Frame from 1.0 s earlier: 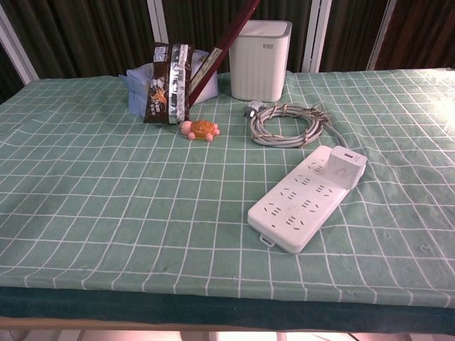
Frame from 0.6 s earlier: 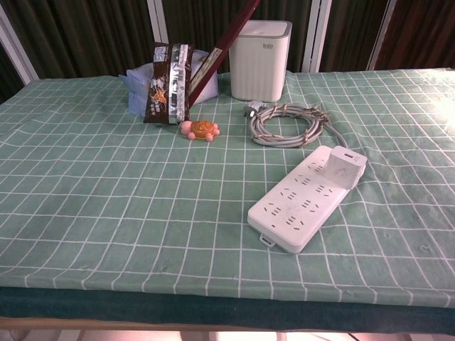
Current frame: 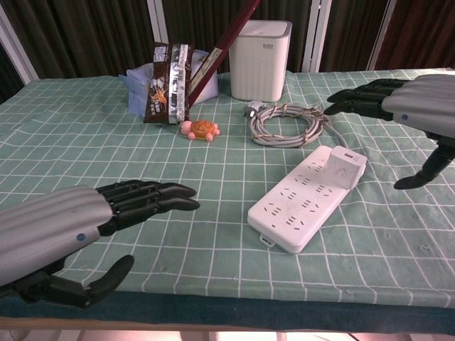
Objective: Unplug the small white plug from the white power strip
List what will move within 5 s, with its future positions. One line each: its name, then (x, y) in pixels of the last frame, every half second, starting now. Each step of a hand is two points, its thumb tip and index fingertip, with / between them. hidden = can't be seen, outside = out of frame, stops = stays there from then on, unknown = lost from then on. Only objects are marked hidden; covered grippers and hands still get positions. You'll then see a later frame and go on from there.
left robot hand: (131, 259)/(199, 205) (218, 237)/(273, 202) (258, 242)/(309, 210) (272, 251)/(317, 220) (271, 257)/(317, 226) (271, 260)/(318, 230) (271, 261)/(318, 231) (270, 263)/(317, 233) stops
right robot hand: (396, 186)/(324, 113) (371, 192)/(296, 136) (376, 196)/(301, 146) (375, 198)/(303, 148) (370, 195)/(298, 148) (363, 192)/(296, 151) (355, 189)/(303, 161) (352, 187)/(311, 167) (352, 185)/(320, 171) (353, 183)/(322, 168) (352, 184)/(326, 170)

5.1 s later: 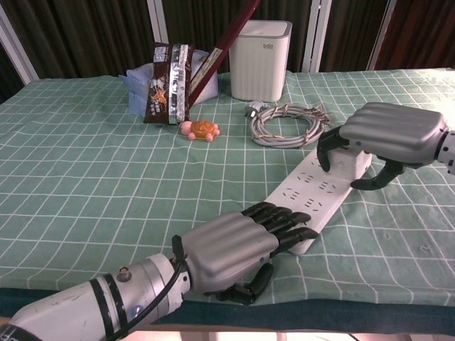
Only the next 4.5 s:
small white plug: (348, 162) (345, 156) (345, 144) (350, 152) (350, 154) (348, 150) (352, 155) (405, 170) (426, 195) (423, 207)
white power strip: (312, 196) (310, 194) (309, 187) (312, 192) (313, 194) (313, 193) (316, 200) (315, 203) stops
left robot hand: (269, 266)/(318, 235) (269, 265)/(317, 234) (269, 264)/(317, 233) (270, 265)/(318, 236) (273, 267)/(321, 237) (276, 268)/(323, 238) (278, 270)/(327, 241) (282, 255)/(332, 222) (262, 230)/(308, 185) (180, 196)/(225, 136)
right robot hand: (352, 185)/(327, 170) (348, 180)/(324, 164) (345, 168)/(327, 153) (349, 175)/(332, 159) (349, 178)/(333, 163) (348, 175)/(332, 160) (352, 178)/(336, 165) (406, 190)/(388, 179) (446, 200)/(397, 178) outside

